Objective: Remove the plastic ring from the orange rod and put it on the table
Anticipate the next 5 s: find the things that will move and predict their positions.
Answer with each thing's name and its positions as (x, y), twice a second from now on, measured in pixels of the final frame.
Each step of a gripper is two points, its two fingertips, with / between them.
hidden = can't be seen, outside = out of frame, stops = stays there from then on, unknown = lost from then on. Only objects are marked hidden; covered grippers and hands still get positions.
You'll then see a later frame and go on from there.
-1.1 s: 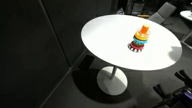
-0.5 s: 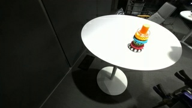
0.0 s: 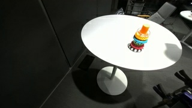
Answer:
gripper: outside outside outside outside outside/(191, 6) (176, 14)/(168, 18) (160, 20)/(152, 25) (154, 24)/(146, 29) (150, 26)/(142, 32) (149, 27)/(141, 33) (148, 28)/(140, 34)

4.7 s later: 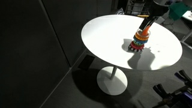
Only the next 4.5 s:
clear plastic ring: (143, 32) (144, 33) (144, 32) (145, 27) (149, 19) (158, 18) (155, 30) (148, 43) stops
gripper: (148, 27)/(140, 33) (148, 29)/(140, 35) (147, 30)/(140, 35) (148, 25)/(140, 30) (153, 16)/(144, 21) (162, 15)/(152, 19) (168, 23)/(157, 27) (168, 26)/(157, 30) (170, 25)/(160, 30) (174, 22)/(164, 27)

